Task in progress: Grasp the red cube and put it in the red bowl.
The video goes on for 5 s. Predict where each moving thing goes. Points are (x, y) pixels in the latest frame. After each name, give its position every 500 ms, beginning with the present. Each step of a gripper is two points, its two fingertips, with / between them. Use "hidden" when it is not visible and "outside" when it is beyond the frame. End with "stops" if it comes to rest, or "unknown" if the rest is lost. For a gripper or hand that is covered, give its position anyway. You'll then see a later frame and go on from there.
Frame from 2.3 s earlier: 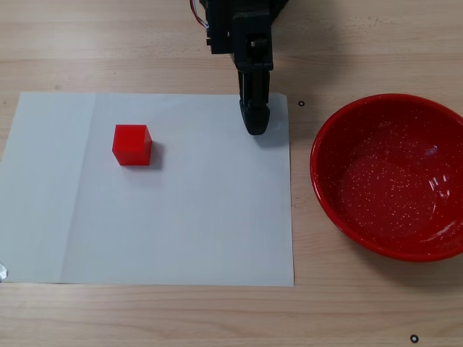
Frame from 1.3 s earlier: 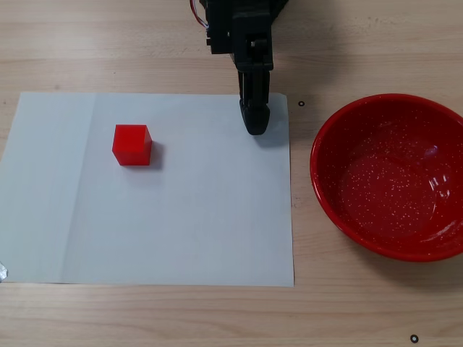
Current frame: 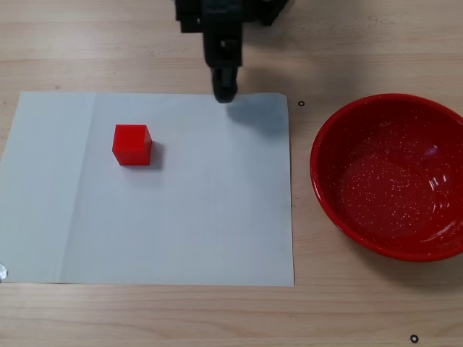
red cube: (132, 145) (132, 145) (132, 145) (132, 145) (132, 145) (132, 145) (132, 145) (132, 145) (132, 145) (131, 154) (123, 150)
black robot gripper: (225, 100)/(226, 95) (191, 100)/(192, 94) (156, 103)/(158, 89) (124, 125)/(133, 76) (124, 151)/(133, 88) (125, 177)/(132, 101) (127, 192)/(133, 110) (129, 199)/(134, 117) (130, 201)/(134, 123) (129, 189)/(131, 135) (120, 182)/(124, 130)

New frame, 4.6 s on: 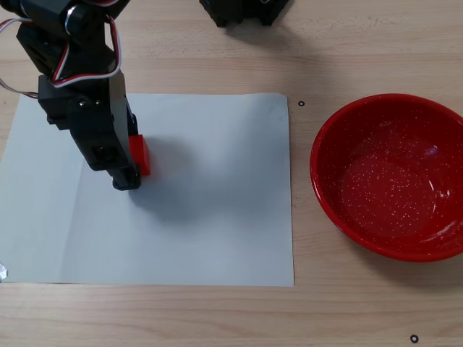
red cube: (130, 156) (121, 149) (192, 154) (303, 145) (389, 135) (412, 149) (398, 188) (393, 210) stops
black robot gripper: (129, 187)/(130, 137) (118, 181)/(123, 129) (199, 185)/(188, 130) (321, 173)/(288, 127) (412, 160)/(364, 125) (433, 174)/(385, 140) (422, 200)/(372, 157) (418, 167)/(373, 132) (368, 109)/(357, 100) (296, 95)/(290, 88) (262, 114)/(259, 108)

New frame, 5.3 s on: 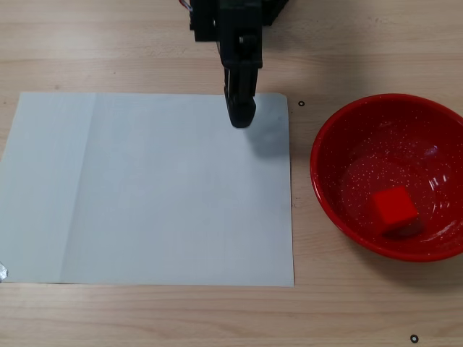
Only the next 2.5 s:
black robot gripper: (242, 126)/(241, 120) (244, 139)/(243, 133) (250, 141)/(249, 135) (252, 135)/(251, 129) stops

